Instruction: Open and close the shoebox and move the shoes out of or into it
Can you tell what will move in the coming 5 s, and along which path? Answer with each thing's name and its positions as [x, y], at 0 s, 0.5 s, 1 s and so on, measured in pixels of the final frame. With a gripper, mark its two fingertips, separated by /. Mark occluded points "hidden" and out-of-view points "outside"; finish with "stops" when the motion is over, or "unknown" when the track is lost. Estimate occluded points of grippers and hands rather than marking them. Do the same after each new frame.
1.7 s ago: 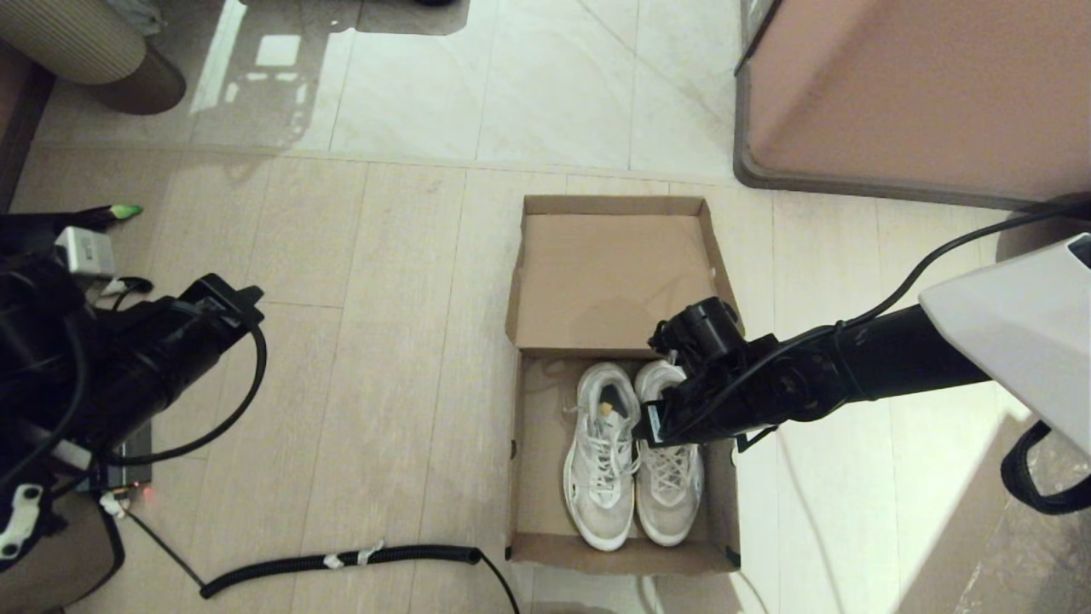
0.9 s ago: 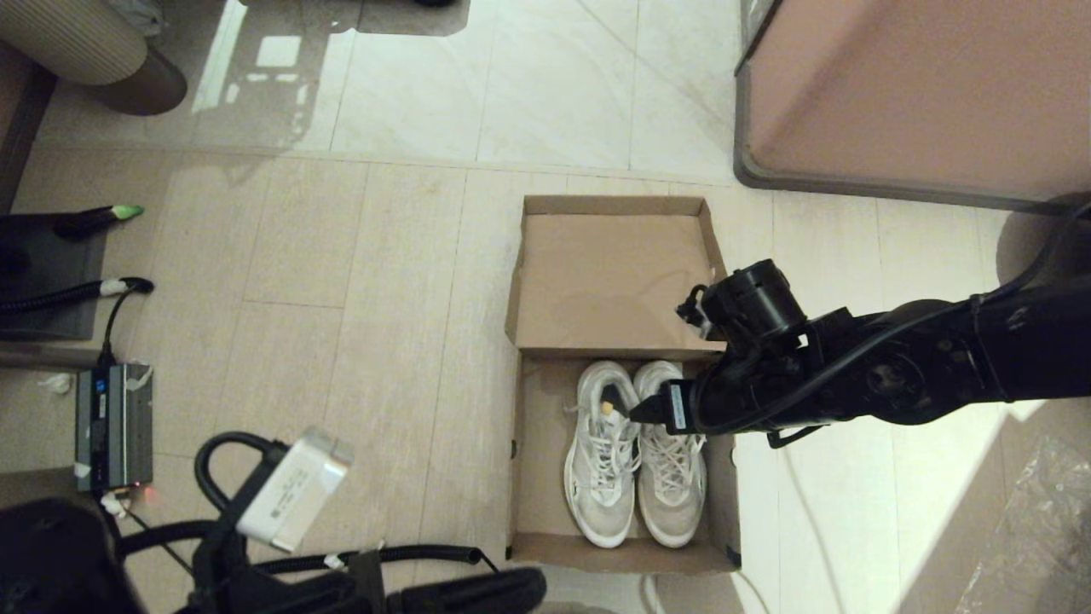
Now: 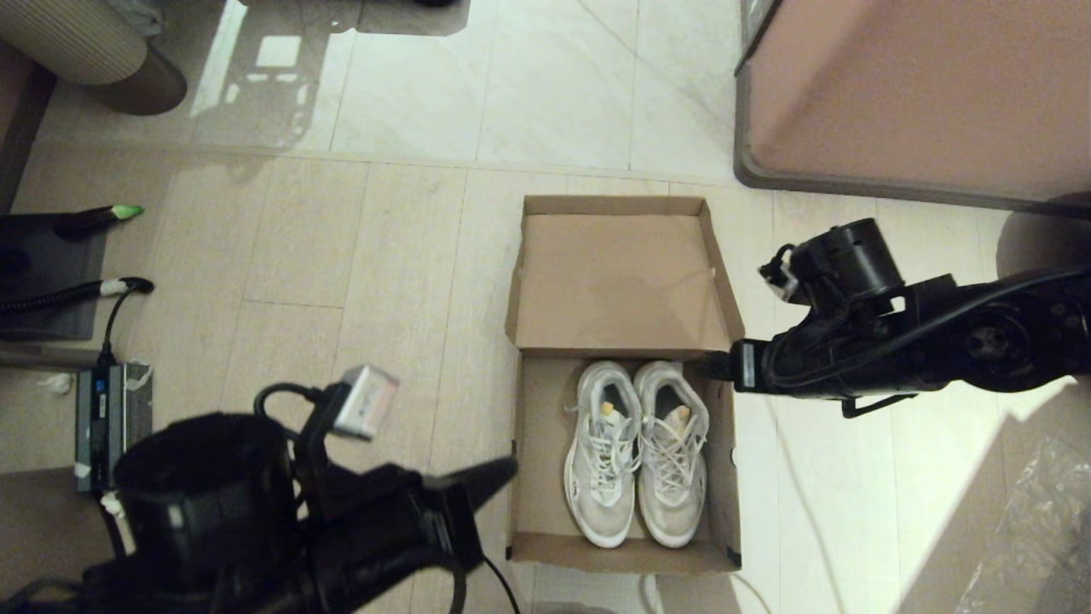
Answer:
brown cardboard shoebox with hinged lid: [624, 382] [624, 382] [624, 382] [624, 382] [624, 382] [624, 382] [624, 382] [624, 381] [625, 370] [622, 357] [613, 346]
robot's left gripper: [504, 464]/[506, 464] [447, 299]/[449, 298] [447, 281]/[448, 280] [463, 289]/[465, 288] [483, 297]/[484, 296] [518, 316]/[520, 316] [533, 326]/[535, 326] [542, 335]/[544, 335] [559, 346]/[561, 346] [577, 350]/[579, 350] [586, 355]/[588, 355]
robot's right gripper: [695, 369]/[770, 378] [761, 303]/[823, 331] [767, 282]/[792, 303] [759, 276]/[760, 278] [749, 264]/[749, 266] [744, 269]/[744, 271] [727, 290]/[726, 291] [712, 297]/[711, 299] [715, 288]/[714, 290] stops

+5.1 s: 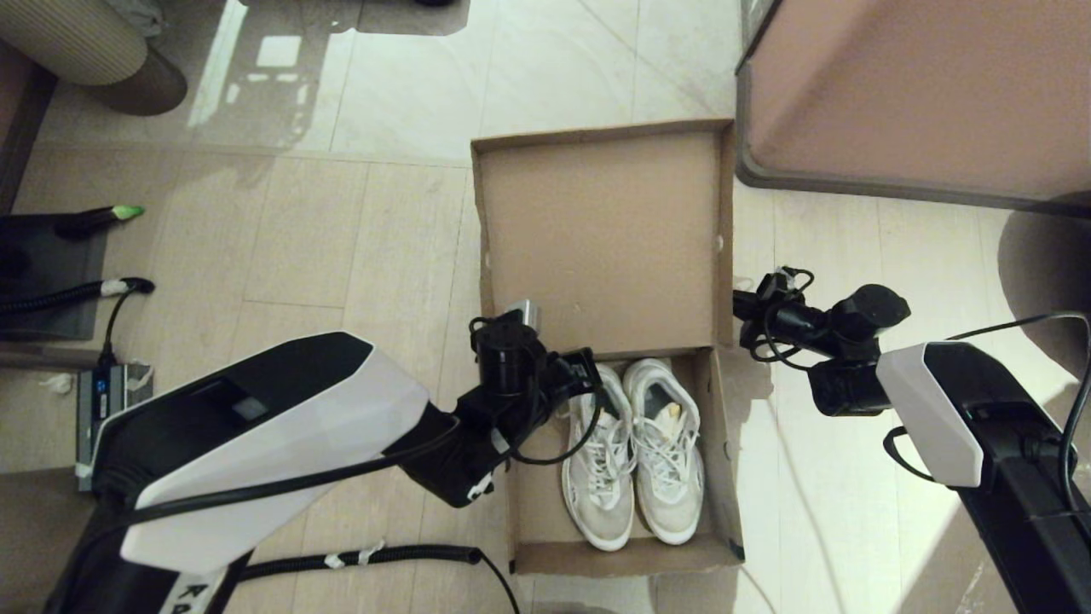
brown cardboard shoebox with hinged lid: [612, 345] [614, 351] [617, 357] [619, 366] [621, 401] [622, 436] [628, 455] [623, 471] stops
robot's left gripper: [588, 356]/[589, 356] [605, 358]/[607, 358] [626, 367]/[628, 366] [655, 471]/[658, 472] [688, 482]/[692, 484] [449, 194]/[451, 192] [465, 227]/[467, 226] [639, 439]/[641, 440] [573, 476]/[576, 477] [256, 402]/[259, 401] [66, 471]/[70, 473]
robot's right gripper: [709, 287]/[708, 289] [702, 290]/[700, 291] [703, 292]/[702, 294] [703, 287]/[702, 289] [694, 296]/[694, 298] [690, 311]/[689, 314] [709, 330]/[708, 333] [755, 312]/[754, 315] [845, 283]/[843, 287] outside/[1086, 361] outside

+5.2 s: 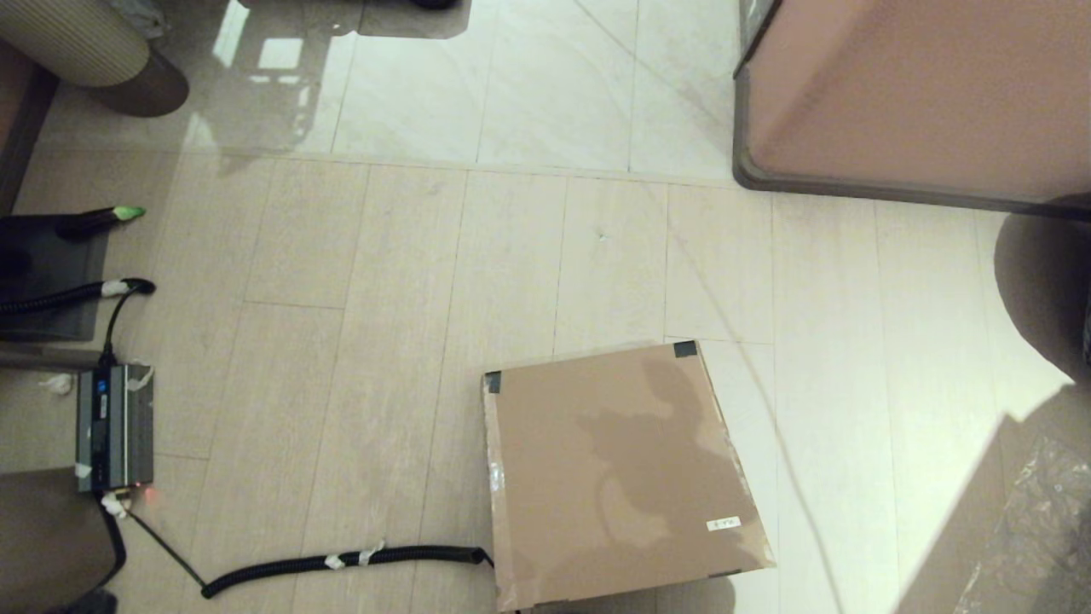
robot's left gripper: [101, 587]/[105, 588] outside outside stops
robot's right gripper: outside [1012, 514]/outside outside outside outside outside outside outside outside stops

